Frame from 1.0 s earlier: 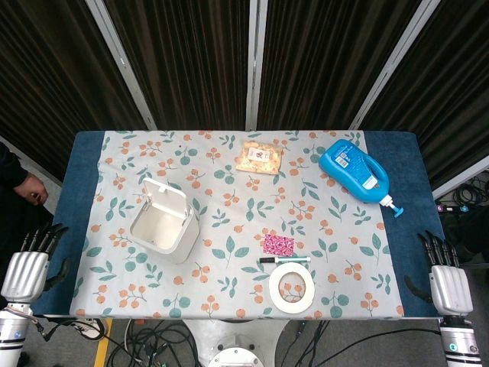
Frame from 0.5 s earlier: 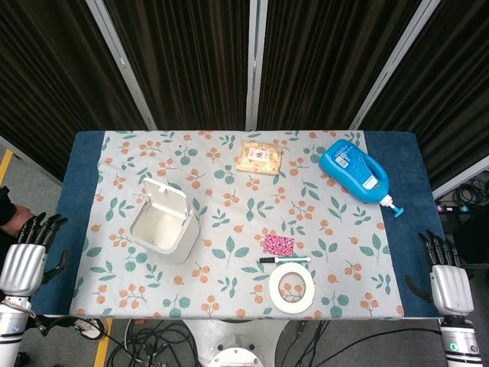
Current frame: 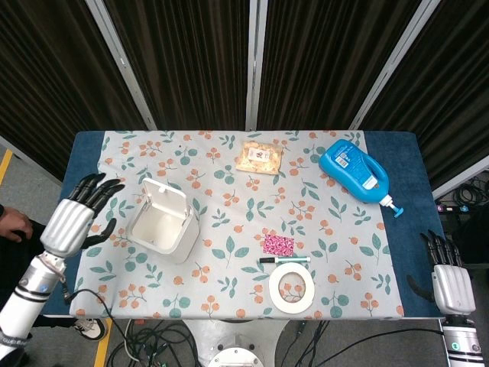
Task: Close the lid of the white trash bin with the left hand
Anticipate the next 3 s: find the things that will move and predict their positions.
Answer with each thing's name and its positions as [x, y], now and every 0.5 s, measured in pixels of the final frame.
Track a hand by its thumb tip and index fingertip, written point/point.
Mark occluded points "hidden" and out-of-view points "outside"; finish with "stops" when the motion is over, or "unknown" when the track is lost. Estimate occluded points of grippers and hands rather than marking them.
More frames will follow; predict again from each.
white trash bin lid: [165, 197] [165, 197] [165, 198] [165, 203] [163, 215] [161, 222] [161, 223]
left robot hand: [115, 219]/[125, 186] [163, 207]/[183, 178] [163, 213]/[186, 187] [156, 223]/[180, 198] [147, 234]/[171, 211] [139, 243]/[162, 220] [138, 246]/[160, 222]

